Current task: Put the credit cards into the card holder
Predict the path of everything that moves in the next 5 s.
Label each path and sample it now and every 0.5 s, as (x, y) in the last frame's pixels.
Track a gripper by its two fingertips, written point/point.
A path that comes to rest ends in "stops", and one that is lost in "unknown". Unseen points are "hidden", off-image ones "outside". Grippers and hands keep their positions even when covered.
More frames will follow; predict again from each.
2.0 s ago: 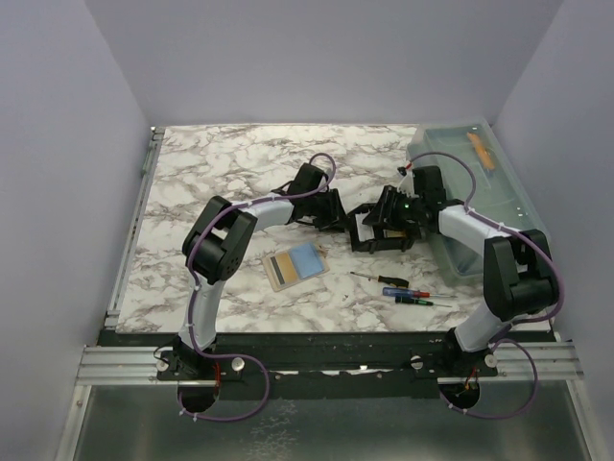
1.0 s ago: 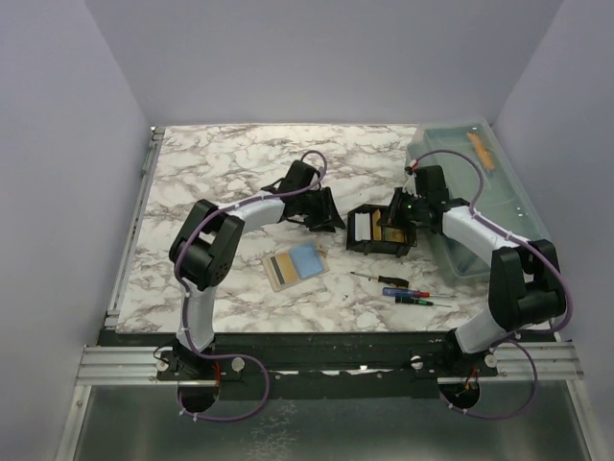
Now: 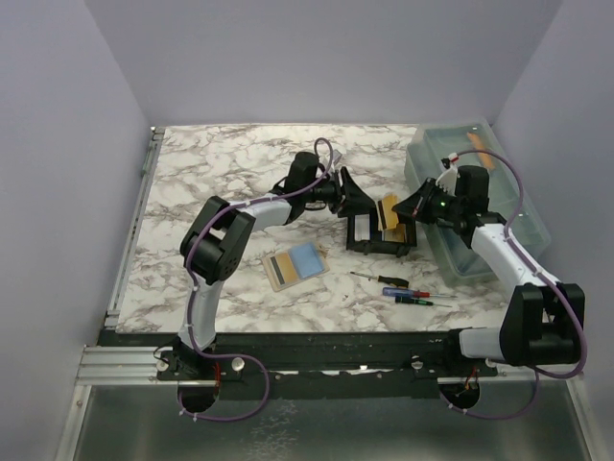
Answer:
gold credit card with black stripe: (388, 212) (386, 213) (385, 213) (384, 214) (384, 215) (383, 214) (383, 212) (381, 214) (377, 214) (373, 210) (362, 210)
robot's left gripper: (368, 210)/(373, 202) (371, 206)/(375, 199) (370, 207)/(374, 200) (371, 205)/(374, 199) (371, 205)/(374, 200) (372, 202)/(373, 200) (372, 199)/(372, 199) (376, 201)/(376, 201) (370, 203)/(370, 203) (363, 197)/(363, 197) (355, 206)/(356, 201)
robot's right gripper: (395, 208)/(395, 208) (394, 208)/(394, 208) (392, 209)/(392, 209) (391, 211)/(391, 211) (392, 211)/(392, 211) (392, 209)/(392, 209) (392, 209)/(393, 209) (386, 213)/(402, 220) (383, 210)/(390, 216) (376, 207)/(376, 207) (365, 204)/(365, 204)

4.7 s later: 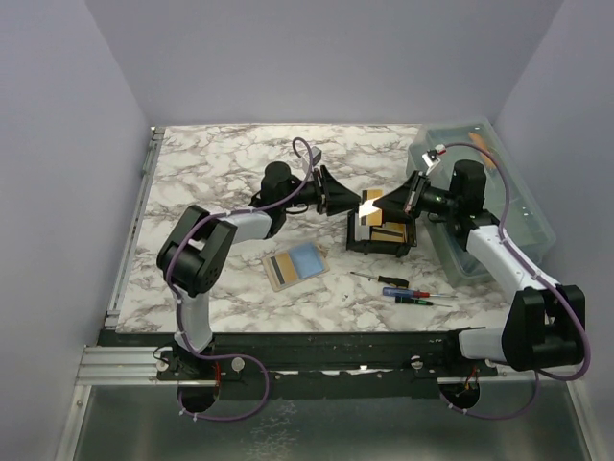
gold credit card with black stripe: (371, 207) (356, 211) (297, 239) (288, 264) (288, 268) (290, 267) (291, 264) (295, 262) (300, 262) stops
robot's left gripper: (358, 203)/(360, 198) (350, 207)/(350, 207) (293, 235)/(293, 235) (285, 265)/(285, 265) (286, 264)/(286, 264) (287, 263)/(287, 263) (287, 260)/(287, 260) (292, 258)/(292, 258) (293, 263)/(297, 259) (299, 263)/(307, 258) (287, 266)/(300, 259)
robot's right gripper: (375, 203)/(375, 203) (359, 207)/(359, 207) (308, 239)/(317, 241) (310, 255)/(311, 255) (310, 255)/(311, 255) (310, 255)/(311, 255) (310, 255)/(310, 255) (310, 254)/(310, 255) (313, 251)/(320, 251) stops

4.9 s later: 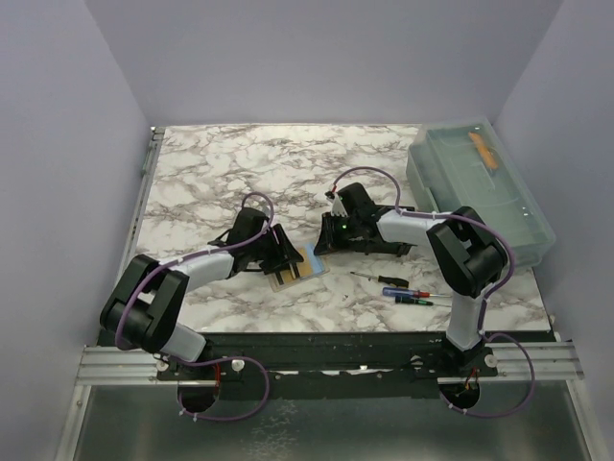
gold credit card with black stripe: (301, 264) (301, 264) (310, 265) (313, 267) (314, 266) (316, 270) (316, 270) (317, 270) (320, 269) hidden hidden
tan folding card holder: (296, 267) (296, 267) (299, 271) (303, 271) (305, 269) (306, 273) (306, 274) (307, 275) (311, 268) (314, 264) (315, 263)
robot's left gripper: (288, 266)/(301, 259) (291, 264)/(301, 258) (299, 264)/(311, 258) (304, 264)/(316, 257) (296, 265)/(309, 258) (309, 276)/(322, 270) (272, 265)/(287, 254) (277, 281)/(291, 263) (288, 269)/(298, 251) (313, 250)/(323, 234) (320, 250)/(328, 238)
robot's right gripper: (316, 252)/(318, 252) (315, 253)/(317, 253) (315, 252)/(319, 253) (314, 258)/(319, 259) (318, 258)/(330, 259) (317, 260)/(326, 262) (318, 262)/(332, 263) (320, 257)/(338, 257) (313, 265)/(329, 266) (315, 258)/(334, 261) (343, 257)/(352, 259)

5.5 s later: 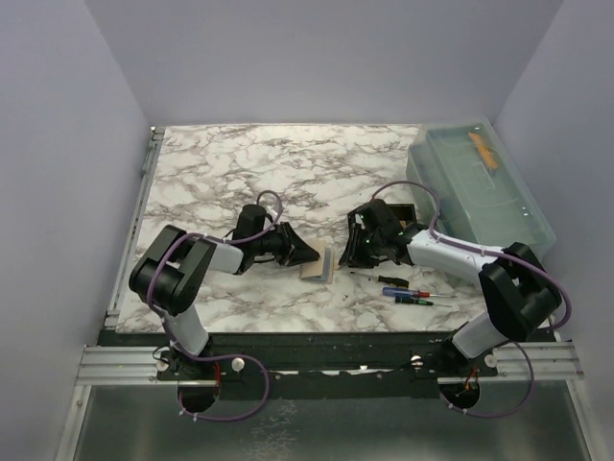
robot's left gripper: (317, 256)/(319, 254) (319, 266)/(320, 266) (317, 267)/(317, 267) stops
robot's right gripper: (340, 262)/(348, 264) (344, 262)/(347, 262) (340, 256)/(340, 256) (326, 258)/(326, 258) (322, 261)/(322, 261) (324, 261)/(324, 261) (326, 263)/(326, 263) (324, 262)/(324, 262) (322, 264)/(322, 264) stops

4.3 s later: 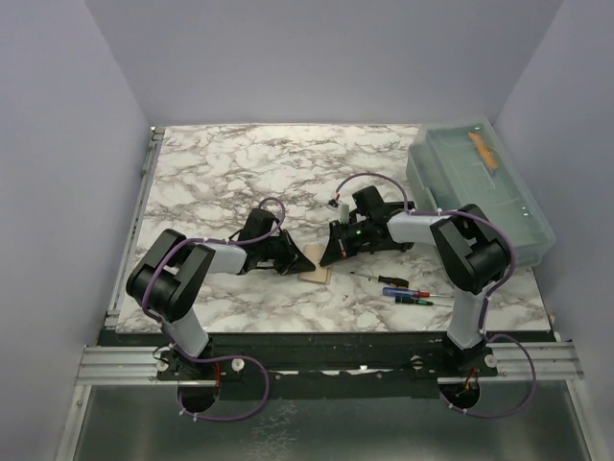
tan folding card holder: (316, 264) (315, 264) (315, 264) (314, 261) (312, 260) (312, 259) (312, 259) (310, 248) (298, 229) (280, 208) (264, 184)
robot's left gripper: (313, 266)/(313, 266) (313, 266)/(313, 266) (313, 266)/(313, 266) (311, 264)/(311, 264) (295, 254)/(296, 253) (292, 260)/(292, 260) (295, 261)/(295, 261) (283, 249)/(293, 244) (270, 229)/(287, 222) (248, 214)/(268, 209) (234, 200)/(257, 195)
robot's right gripper: (321, 264)/(321, 264) (320, 265)/(320, 265) (318, 267)/(318, 267) (315, 266)/(315, 266) (314, 263)/(314, 263) (315, 267)/(315, 267) (315, 267)/(315, 267) (299, 235)/(317, 232) (307, 244)/(330, 239) (285, 204)/(293, 202) (273, 167)/(301, 158)

